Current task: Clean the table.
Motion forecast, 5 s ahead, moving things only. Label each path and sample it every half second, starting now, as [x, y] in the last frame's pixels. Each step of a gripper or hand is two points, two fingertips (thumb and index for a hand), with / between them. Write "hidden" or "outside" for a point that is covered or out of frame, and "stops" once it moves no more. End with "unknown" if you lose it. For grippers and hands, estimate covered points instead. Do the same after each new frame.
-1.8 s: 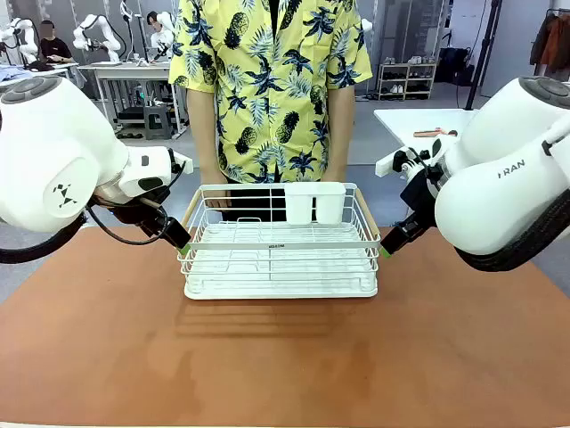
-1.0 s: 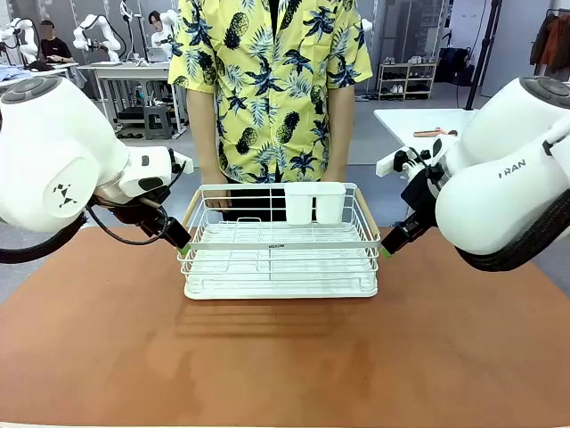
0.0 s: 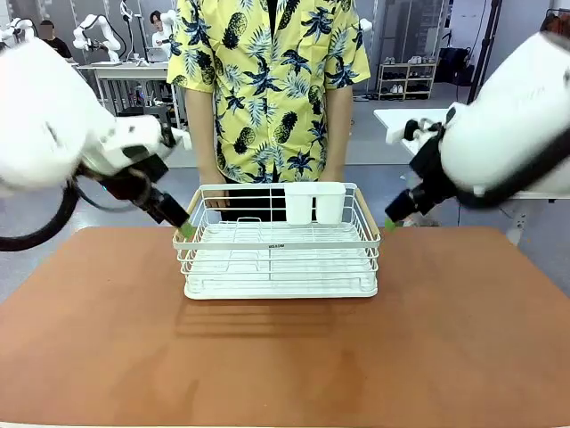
pink lint roller: [437, 134] [437, 134] [437, 134] [437, 134] [437, 134] [437, 134] [437, 134] [437, 134] [437, 134] [444, 123] [418, 118]
hand on the left: [229, 204]/[223, 210] [229, 204]/[223, 209] [229, 203]/[223, 209] [229, 203]/[223, 209] [229, 203]/[223, 209] [230, 212]/[224, 218] [262, 208]/[255, 217] [310, 190]/[305, 200] [335, 182]/[331, 191] [333, 180]/[328, 189] [312, 173]/[308, 183]
hand on the right: [322, 196]/[327, 206] [322, 196]/[327, 206] [322, 196]/[327, 206] [321, 196]/[325, 206] [319, 194]/[323, 204] [316, 183]/[321, 193] [335, 171]/[338, 180] [382, 143]/[389, 150] [407, 134]/[417, 138] [427, 123]/[429, 128] [408, 117]/[405, 125]
robot's left gripper: [188, 232]/[164, 218] [91, 145]/[100, 163] outside outside outside stops
robot's right gripper: [419, 209]/[387, 221] [452, 165]/[440, 139] [565, 180]/outside outside outside stops

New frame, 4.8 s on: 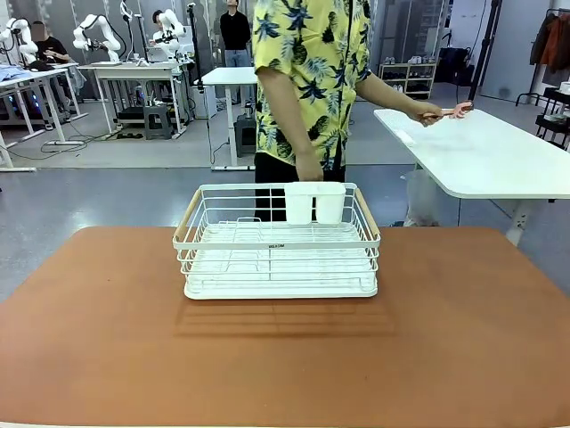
pink lint roller: [450, 111] [370, 128] [289, 145] [213, 123] [177, 144] [169, 149] [158, 151] [149, 149] stops
hand on the left: [321, 182]/[314, 191] [300, 161]/[299, 171] [279, 140]/[283, 150] [199, 122]/[183, 133] [172, 138]/[155, 152] [167, 143]/[148, 157] [153, 144]/[134, 159] [144, 142]/[126, 157] stops
hand on the right: [436, 114]/[431, 122] [366, 121]/[366, 129] [296, 128]/[301, 137] [361, 191]/[366, 200] [371, 197]/[371, 206] [363, 199]/[366, 209] [345, 195]/[349, 205] [332, 190]/[337, 201] stops
robot's left gripper: outside outside outside outside outside outside outside [33, 75]/[23, 126] [79, 91]/[62, 138] [84, 94]/[67, 141] [102, 103]/[80, 148]

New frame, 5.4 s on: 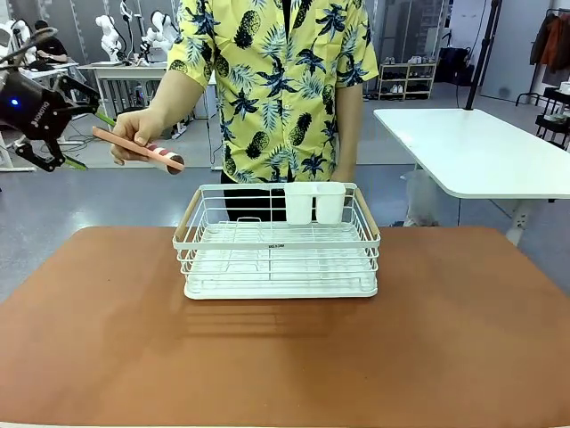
hand on the left: [141, 143]/[122, 158] [139, 148]/[121, 162] [138, 151]/[120, 164] [137, 149]/[119, 163] [136, 147]/[117, 162] [133, 149]/[118, 165] [140, 168]/[135, 185] [201, 198]/[194, 206] [201, 204]/[193, 213] [195, 202]/[187, 213] [195, 202]/[187, 213]
hand on the right: [331, 190]/[336, 201] [331, 190]/[336, 201] [331, 190]/[336, 201] [331, 190]/[336, 201] [331, 190]/[336, 201] [330, 190]/[335, 201] [328, 190]/[333, 201] [327, 193]/[332, 204] [340, 196]/[344, 208] [349, 197]/[358, 206] [344, 197]/[348, 209]
robot's left gripper: [112, 125]/[85, 165] [126, 137]/[99, 175] [129, 127]/[106, 166] [127, 143]/[119, 156] [123, 148]/[122, 149] [125, 144]/[120, 151] stops

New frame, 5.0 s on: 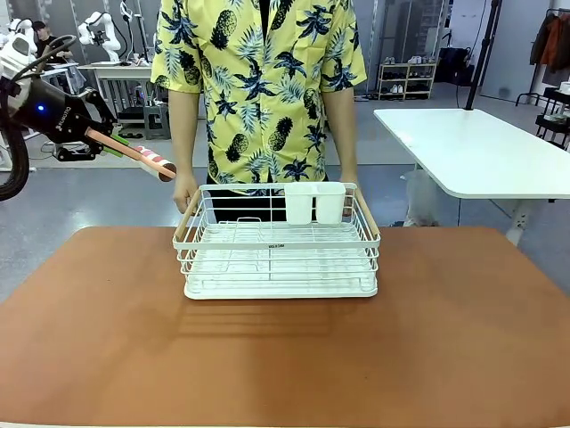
white wire dish rack: [277, 243] [277, 243] [278, 239] [294, 192] [300, 162] [301, 155] [283, 151] [246, 140] [244, 138] [255, 138] [263, 138]
pink lint roller: [136, 155] [136, 155] [136, 155] [136, 155] [136, 155] [136, 155] [129, 158] [112, 167] [120, 190] [124, 201] [131, 227]
hand on the left: [195, 202]/[187, 213] [185, 207]/[179, 221] [191, 202]/[198, 217] [205, 161]/[213, 175] [216, 136]/[226, 154] [224, 125]/[234, 146] [214, 121]/[220, 141] [184, 117]/[185, 135] [186, 116]/[186, 133] [198, 115]/[197, 133] [205, 116]/[205, 134]
hand on the right: [344, 197]/[348, 209] [369, 208]/[376, 220] [362, 202]/[355, 217] [378, 164]/[369, 177] [379, 143]/[367, 159] [376, 136]/[364, 158] [355, 134]/[348, 155] [312, 123]/[309, 141] [312, 124]/[310, 143] [325, 129]/[324, 150] [333, 130]/[333, 151]
robot's left gripper: [125, 144]/[120, 153] [125, 144]/[120, 153] [125, 144]/[120, 153] [125, 144]/[120, 153] [125, 144]/[120, 153] [125, 144]/[120, 153] [120, 143]/[114, 151] [97, 147]/[87, 150] [114, 174]/[106, 175] [115, 182]/[107, 184] [122, 218]/[115, 221]

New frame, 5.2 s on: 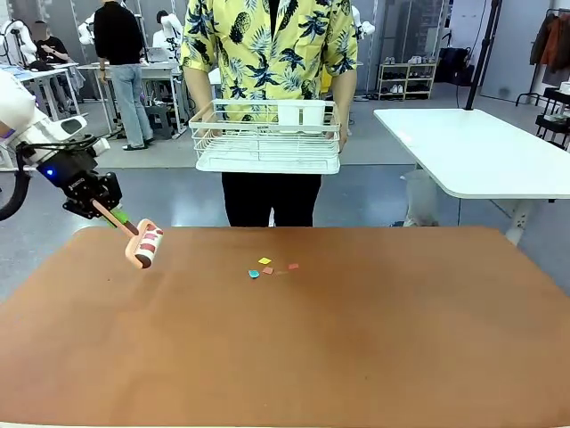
pink lint roller: [134, 237] [142, 258] [159, 258] [175, 258] [202, 258] [246, 258] [288, 259] [314, 259] [317, 235] [295, 211] [205, 200]
yellow paper scrap: [265, 260] [265, 260] [265, 260] [265, 260] [265, 260] [265, 260] [307, 249] hidden hidden hidden hidden
blue paper scrap: [254, 274] [254, 274] [254, 274] [254, 274] [254, 271] [254, 265] hidden [328, 262] hidden hidden hidden
orange paper scrap: [268, 270] [268, 270] [268, 270] [268, 270] [268, 270] [268, 270] [302, 257] hidden hidden hidden hidden
red paper scrap: [294, 267] [294, 267] [294, 267] [294, 267] [294, 267] [294, 267] hidden [338, 255] [334, 231] [312, 211] [225, 205]
robot's left gripper: [125, 223]/[119, 226] [132, 243]/[126, 247] [132, 244]/[126, 247] [141, 244]/[135, 247] [196, 244]/[190, 248] [237, 244]/[231, 248] [278, 246]/[272, 249] [310, 247]/[303, 250] [313, 236]/[307, 240] [291, 185]/[283, 189] [234, 192]/[226, 193]

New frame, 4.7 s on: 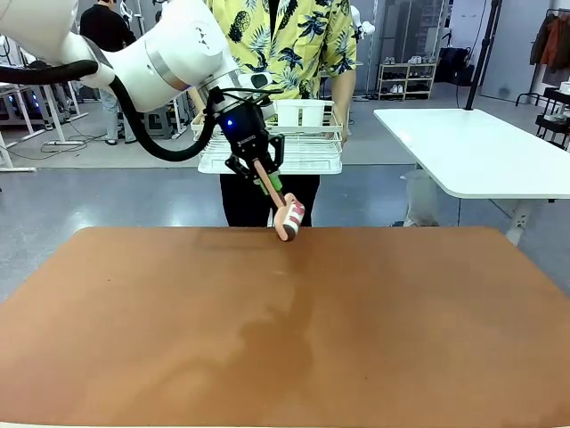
white wire dish rack: [268, 138] [268, 138] [270, 139] [273, 140] [278, 142] [281, 152] [269, 185] [267, 207] [269, 226] [270, 245] [270, 245]
pink lint roller: [282, 206] [154, 196] [69, 193] [57, 198] stops
red paper scrap: [299, 208] [176, 203] [96, 202] [85, 206] stops
hand on the left: [207, 117]/[208, 136] [206, 117]/[206, 136] [207, 117]/[207, 136] [210, 118]/[211, 137] [215, 117]/[216, 138] [219, 125]/[220, 144] [200, 155]/[204, 170] [194, 172]/[195, 186] [192, 187]/[188, 199] [190, 202]/[181, 211] [221, 197]/[213, 205]
hand on the right: [339, 125]/[337, 143] [339, 124]/[336, 143] [340, 125]/[336, 143] [342, 125]/[337, 143] [346, 124]/[339, 144] [352, 135]/[349, 156] [346, 158]/[342, 176] [346, 173]/[346, 188] [349, 186]/[353, 198] [351, 198]/[360, 209] [345, 193]/[352, 204]
robot's left gripper: [280, 189]/[273, 192] [170, 186]/[162, 186] [49, 176]/[38, 176] [52, 180]/[42, 181] stops

